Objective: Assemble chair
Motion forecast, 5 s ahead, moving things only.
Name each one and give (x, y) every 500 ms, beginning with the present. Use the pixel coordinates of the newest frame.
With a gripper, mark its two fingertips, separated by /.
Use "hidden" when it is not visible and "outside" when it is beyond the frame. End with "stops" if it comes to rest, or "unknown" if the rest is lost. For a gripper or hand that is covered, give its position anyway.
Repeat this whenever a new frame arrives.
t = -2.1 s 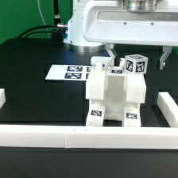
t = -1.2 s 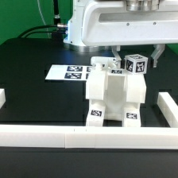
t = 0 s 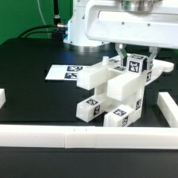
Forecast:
white chair assembly: (121, 86) (123, 87) stops
gripper: (129, 66)/(144, 68) (130, 66)/(144, 69) (119, 61)/(152, 64) (119, 54)/(156, 55) (116, 53)/(152, 53) (99, 42)/(133, 39) (89, 45)/(120, 42) (69, 50)/(97, 48) (77, 53)/(103, 50) (82, 61)/(106, 58) (85, 66)/(108, 63)

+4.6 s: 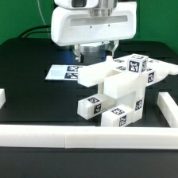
white chair assembly: (124, 87) (125, 87) (125, 87) (129, 90) (132, 93) stops
white tagged cube nut: (137, 64) (137, 65) (137, 65) (140, 68) (142, 70) stops
gripper: (82, 62)/(106, 58) (88, 66)/(111, 63) (99, 67)/(123, 64) (110, 70)/(135, 66) (110, 70)/(135, 67) (109, 70)/(134, 67) (110, 66)/(136, 63) (111, 67)/(137, 65) (121, 74)/(147, 72) (122, 77)/(147, 75) (124, 79)/(149, 78)

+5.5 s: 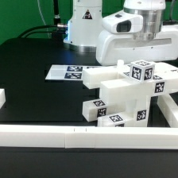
gripper: (124, 80)/(148, 78) (124, 82)/(147, 79) (129, 85)/(149, 80) (128, 87)/(148, 82) (129, 87)/(148, 82) (130, 88)/(149, 83) (130, 89)/(148, 83) (126, 89)/(146, 84) (124, 90)/(143, 85) (122, 92)/(142, 87) (123, 93)/(144, 89)

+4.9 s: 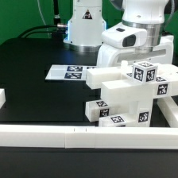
white tagged cube nut: hidden hidden hidden hidden hidden (125, 60) (124, 54) (123, 50) (123, 47) (123, 47) (126, 54)
gripper: (123, 93)/(143, 89) (124, 94)/(144, 89) (130, 92)/(138, 90) (128, 92)/(137, 90) (118, 78)/(128, 76) (123, 64)/(134, 62) (121, 59)/(131, 57) (120, 56)/(131, 54) (120, 51)/(131, 49) (120, 51)/(131, 49) (123, 59)/(134, 56)

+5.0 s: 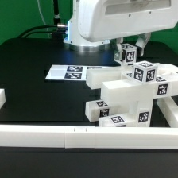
white tagged cube nut: (145, 72) (145, 72) (144, 72) (142, 72) (142, 72) (141, 73) (140, 73) (138, 73) (137, 74) (137, 74) (137, 75)
white tagged cube nut: (126, 54) (126, 54) (126, 55) (125, 57) (124, 58) (123, 58) (124, 58) (124, 58) (126, 58) (129, 58) (132, 59)
gripper: (123, 59)/(134, 56) (122, 59)/(134, 56) (123, 59)/(134, 57) (123, 61)/(134, 59) (120, 62)/(132, 60) (120, 62)/(132, 60) (120, 62)/(133, 60) (118, 61)/(133, 62) (117, 61)/(132, 62) (120, 60)/(133, 63) (124, 61)/(133, 64)

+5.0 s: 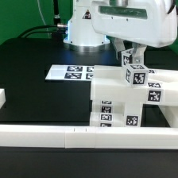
white tagged cube nut: (137, 75) (137, 75) (137, 75) (137, 75) (137, 75) (136, 75) (134, 75) (133, 75) stops
white tagged cube nut: (132, 59) (133, 59) (133, 59) (133, 59) (134, 59) (134, 59) (135, 60) stops
gripper: (124, 61)/(133, 64) (119, 59)/(143, 65) (118, 60)/(151, 62) (118, 63)/(152, 62) (123, 64)/(144, 62) (127, 64)/(140, 63) (128, 63)/(142, 64) (129, 63)/(141, 65) (130, 63)/(139, 66) (129, 62)/(140, 66) (121, 62)/(149, 67)

